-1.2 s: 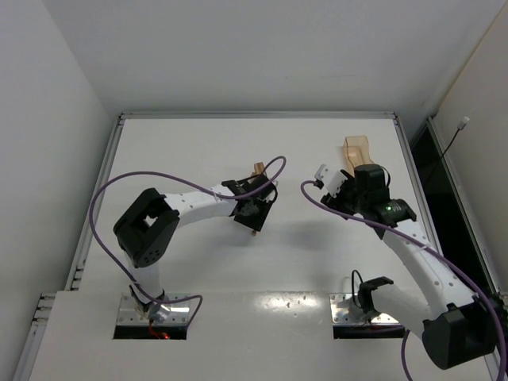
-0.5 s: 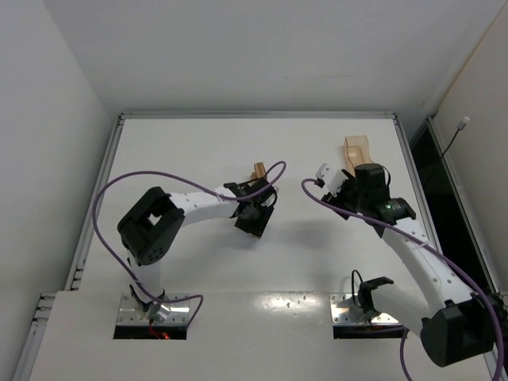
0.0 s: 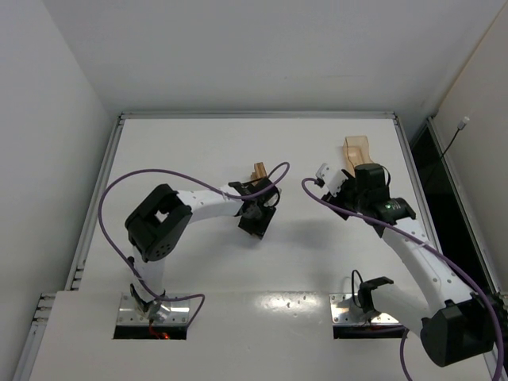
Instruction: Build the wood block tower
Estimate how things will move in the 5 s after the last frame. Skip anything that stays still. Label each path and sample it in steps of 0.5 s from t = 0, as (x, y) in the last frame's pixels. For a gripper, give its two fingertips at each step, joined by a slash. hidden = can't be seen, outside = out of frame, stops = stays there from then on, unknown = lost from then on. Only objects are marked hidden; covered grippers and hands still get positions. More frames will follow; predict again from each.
robot's left gripper: (255, 236)/(262, 238) (258, 235)/(260, 236) (267, 173)/(269, 174) (262, 168)/(264, 169) (263, 158)/(265, 158) (263, 165)/(264, 165) (263, 168)/(264, 168) stops

